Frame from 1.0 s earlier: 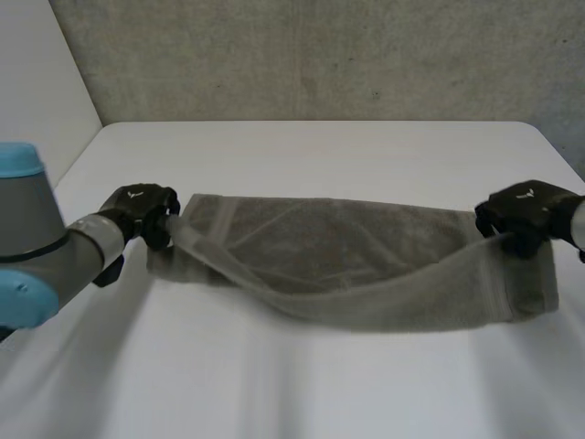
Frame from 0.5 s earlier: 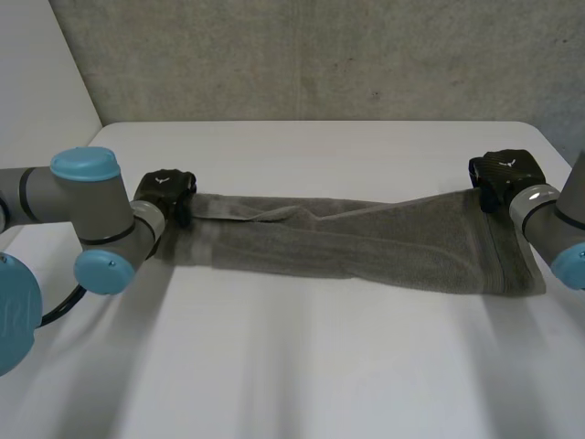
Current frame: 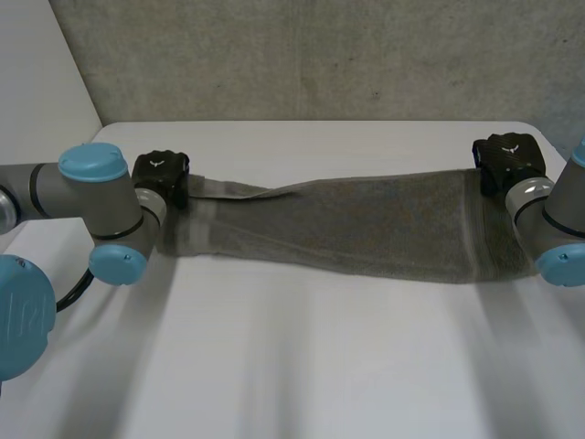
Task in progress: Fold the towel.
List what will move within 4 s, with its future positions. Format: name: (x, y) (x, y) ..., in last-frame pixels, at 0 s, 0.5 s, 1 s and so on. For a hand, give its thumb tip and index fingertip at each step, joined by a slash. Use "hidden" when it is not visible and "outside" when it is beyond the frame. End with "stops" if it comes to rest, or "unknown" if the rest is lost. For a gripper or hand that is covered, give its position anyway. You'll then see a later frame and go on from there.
gray towel: (366, 226) (364, 230) (362, 234) (375, 236) (397, 237) (372, 241) (357, 243) (354, 244) (340, 241)
left hand: (183, 204)/(186, 183) (181, 232)/(192, 189) (179, 261)/(198, 196) (177, 275)/(200, 195) (178, 265)/(199, 183) (197, 243)/(215, 158) (231, 240)/(250, 153) (250, 248)/(273, 160) (234, 228)/(250, 136)
right hand: (486, 190)/(479, 168) (497, 225)/(484, 193) (507, 259)/(489, 217) (536, 266)/(520, 225) (554, 238)/(544, 209) (413, 244)/(382, 195) (385, 266)/(348, 203) (422, 260)/(402, 208) (322, 261)/(301, 228)

